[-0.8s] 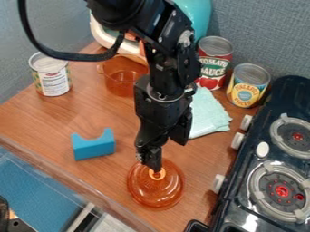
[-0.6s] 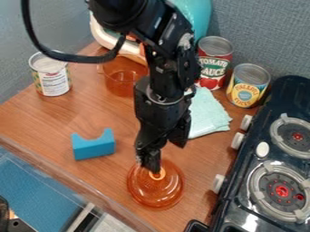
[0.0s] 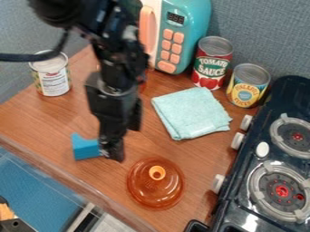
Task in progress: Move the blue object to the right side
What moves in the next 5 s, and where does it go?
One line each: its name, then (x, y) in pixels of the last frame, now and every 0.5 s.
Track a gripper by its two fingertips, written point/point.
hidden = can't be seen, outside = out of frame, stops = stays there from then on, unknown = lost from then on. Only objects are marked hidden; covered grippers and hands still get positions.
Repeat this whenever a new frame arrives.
blue arch block: (93, 145) (93, 145) (93, 144) (92, 144) (121, 128) (156, 108) (180, 123) (194, 142) (196, 146) (198, 147) (198, 148)
black robot gripper: (118, 161)/(121, 133) (97, 159)/(100, 132) (94, 158)/(96, 137) (91, 158)/(93, 141) (115, 140)/(122, 126) (146, 118)/(160, 105) (166, 128)/(184, 120) (178, 144)/(199, 140) (180, 147)/(206, 145) (179, 147)/(212, 147) (179, 146)/(215, 148)

